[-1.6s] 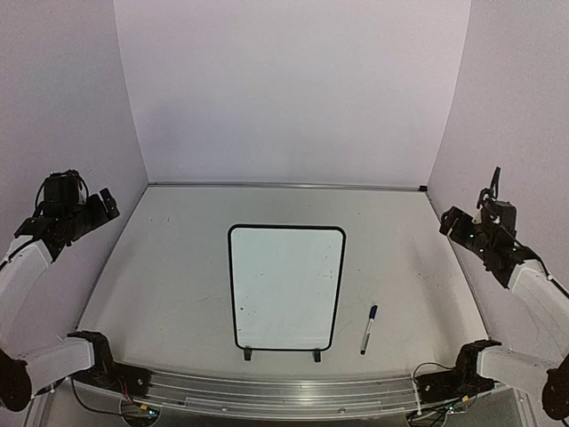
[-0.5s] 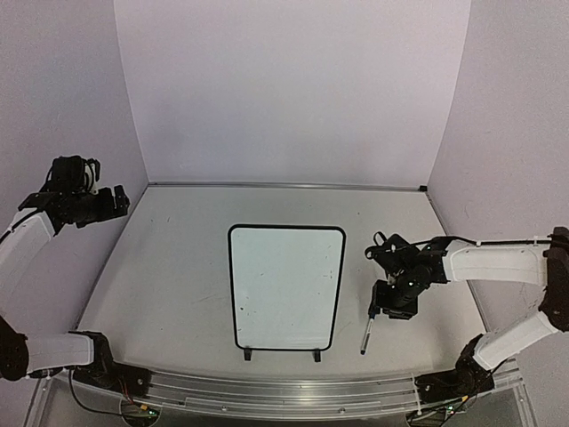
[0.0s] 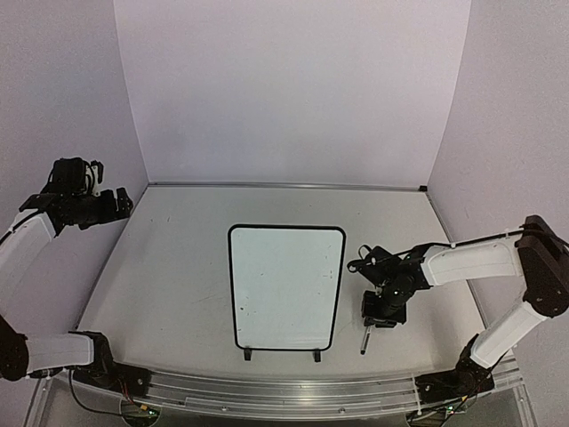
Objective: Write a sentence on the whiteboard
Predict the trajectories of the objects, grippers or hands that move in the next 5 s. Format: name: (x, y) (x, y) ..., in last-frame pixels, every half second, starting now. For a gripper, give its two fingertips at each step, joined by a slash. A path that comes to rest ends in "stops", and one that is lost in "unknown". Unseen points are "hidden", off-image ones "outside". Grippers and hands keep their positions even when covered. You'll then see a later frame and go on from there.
white marker pen: (368, 331) (377, 266) (385, 202) (308, 197) (271, 217) (272, 215) (269, 200) (261, 170) (260, 149) (259, 150) (259, 157)
blue marker cap: hidden hidden (386, 172) (296, 165) (255, 188) (257, 188) (249, 178) (234, 152) (231, 136) (227, 138) (228, 143)
left gripper: (117, 217)/(132, 213) (137, 197)/(153, 186) (156, 176)/(175, 158) (206, 175)/(223, 155) (248, 181)/(261, 167) (256, 183)/(264, 175) (252, 175)/(256, 169) (236, 150)/(239, 143) (232, 135)/(234, 127) (228, 136)/(230, 128) (230, 142)/(232, 133)
right gripper: (373, 323)/(365, 322) (378, 258)/(374, 255) (384, 192)/(382, 188) (300, 186)/(304, 182) (261, 208)/(266, 203) (263, 206)/(267, 201) (268, 197)/(272, 191) (269, 176)/(270, 168) (250, 156)/(251, 149) (249, 151)/(251, 145) (250, 149)/(253, 143)

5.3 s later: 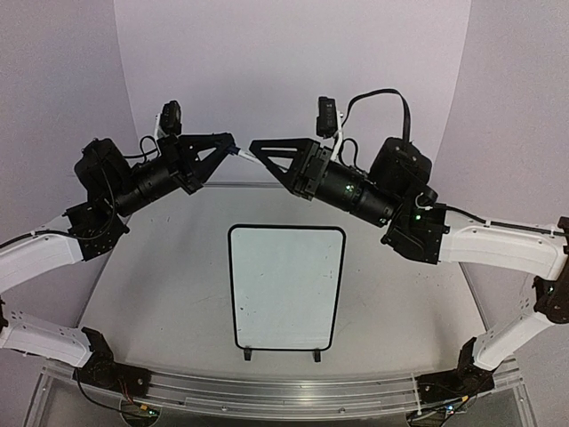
white marker pen: (260, 163) (262, 164) (265, 162) (265, 162) (266, 161) (269, 167) (320, 152) (335, 170) (333, 181) (335, 185) (340, 187)
blue marker cap: (229, 148) (233, 148) (236, 147) (236, 147) (236, 146) (240, 152) (201, 154) (197, 260) (197, 291) (204, 291) (197, 268)
left gripper: (231, 146)/(233, 138) (235, 147)/(237, 139) (237, 145)/(239, 137) (237, 145)/(239, 136) (238, 144)/(240, 135) (242, 149)/(244, 141) (202, 150)/(205, 144) (198, 258)/(203, 254) (197, 290)/(204, 287) (188, 290)/(209, 288) (185, 266)/(203, 265)
right gripper: (250, 149)/(253, 143) (250, 151)/(253, 145) (252, 153)/(254, 147) (252, 156)/(255, 149) (253, 158)/(257, 153) (257, 165)/(260, 160) (313, 151)/(316, 146) (328, 172)/(331, 166) (325, 183)/(328, 178) (327, 187)/(330, 181) (332, 188)/(335, 183)

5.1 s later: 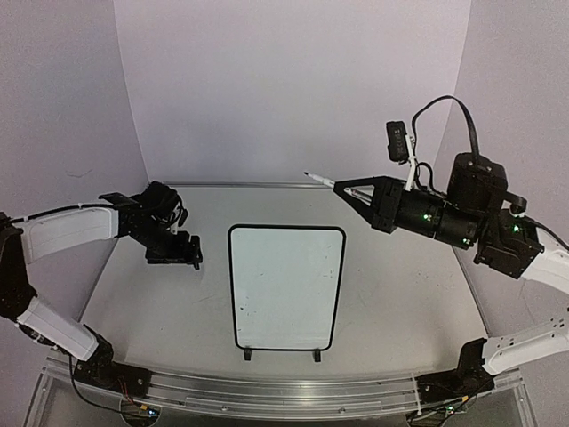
white marker pen: (340, 188) (317, 238) (300, 258) (287, 261) (276, 257) (271, 257) (269, 261) (267, 259) (268, 254) (268, 257) (266, 260)
blue marker cap: (196, 263) (192, 271) (181, 274) (177, 270) stops
left gripper: (185, 262)/(201, 261) (205, 237)/(209, 231) (213, 237)/(211, 225) (225, 248)/(226, 236) (232, 251)/(235, 244) stops
right gripper: (333, 189)/(336, 183) (310, 241)/(314, 234) (294, 261)/(297, 253) (279, 264)/(283, 257) (269, 260)/(272, 254) (264, 260)/(268, 254) (262, 264)/(266, 258) (260, 262)/(264, 255) (262, 258)/(267, 252) (262, 260)/(267, 254) (260, 263)/(264, 257)

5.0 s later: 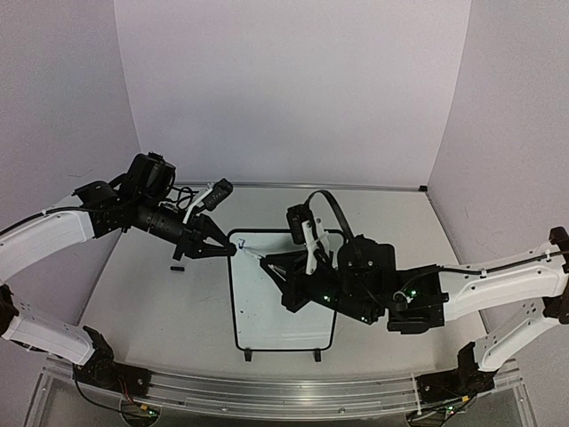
white marker pen: (266, 261) (272, 263) (272, 267) (270, 274) (266, 270) (283, 265) (287, 265) (281, 267) (281, 267) (280, 271) (278, 265)
right gripper: (260, 263)/(264, 257) (265, 266)/(269, 260) (266, 270)/(270, 264) (262, 276)/(267, 270) (260, 273)/(264, 266) (277, 268)/(280, 261) (281, 268)/(284, 262) (275, 269)/(278, 263) (275, 270)/(278, 263) (274, 274)/(277, 267) (271, 267)/(276, 261)

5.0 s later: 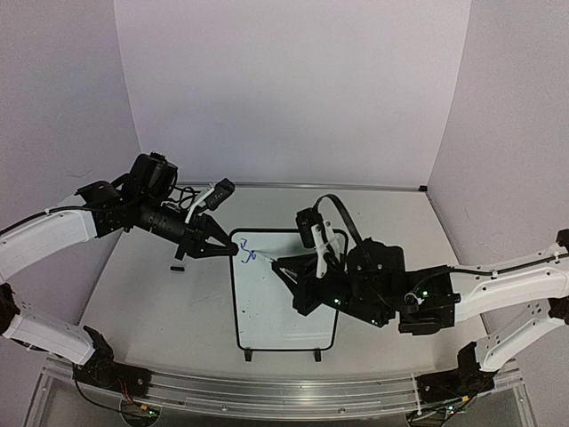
white marker pen: (277, 264) (285, 262) (287, 266) (285, 273) (287, 265) (293, 257) (296, 270) (304, 265) (306, 265) (307, 272) (305, 271)
right gripper: (271, 267)/(276, 261) (279, 264)/(283, 258) (281, 268)/(285, 262) (279, 276)/(283, 270) (280, 267)/(284, 261) (288, 260)/(292, 254) (290, 273)/(294, 267) (298, 267)/(302, 261) (300, 267)/(304, 261) (300, 274)/(305, 268) (298, 274)/(302, 268)

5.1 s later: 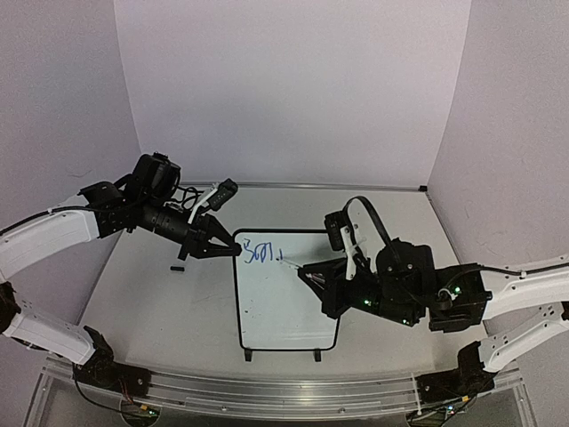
white marker pen: (304, 270) (304, 257) (304, 254) (312, 249) (317, 249) (317, 259) (319, 267) (324, 265) (326, 265) stops
right gripper: (298, 273)/(301, 267) (298, 261)/(302, 254) (298, 257)/(302, 251) (305, 252)/(309, 246) (311, 252)/(315, 246) (311, 262)/(315, 256) (313, 270)/(317, 264) (317, 267)/(321, 261) (320, 267)/(324, 261) stops

